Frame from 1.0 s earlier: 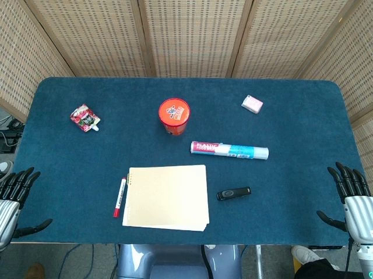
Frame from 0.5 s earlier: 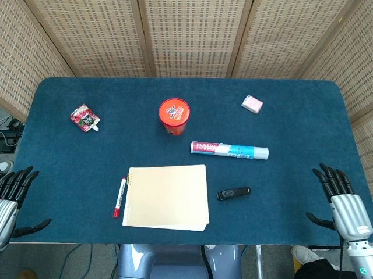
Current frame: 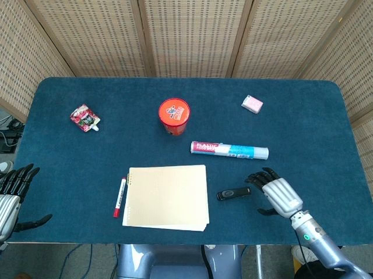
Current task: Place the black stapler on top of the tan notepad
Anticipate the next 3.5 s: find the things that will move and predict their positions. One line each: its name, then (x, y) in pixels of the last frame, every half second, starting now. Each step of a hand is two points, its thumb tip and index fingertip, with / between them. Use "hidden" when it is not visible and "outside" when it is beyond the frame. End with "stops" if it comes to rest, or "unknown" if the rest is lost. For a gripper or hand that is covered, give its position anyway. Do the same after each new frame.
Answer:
black stapler: (234, 194) (234, 194) (234, 194) (223, 191) (196, 186) (173, 199) stops
left robot hand: (52, 216)/(39, 169) (51, 212)/(38, 166) (52, 211)/(39, 165) (51, 210)/(38, 164) (50, 206)/(37, 160) (48, 205)/(34, 159) (48, 204)/(34, 159) (49, 207)/(36, 161)
right robot hand: (258, 210)/(245, 181) (234, 203)/(224, 184) (235, 201)/(226, 185) (226, 197)/(216, 181) (197, 192)/(186, 177) (173, 204)/(160, 194) (167, 205)/(148, 183) (222, 170)/(204, 146)

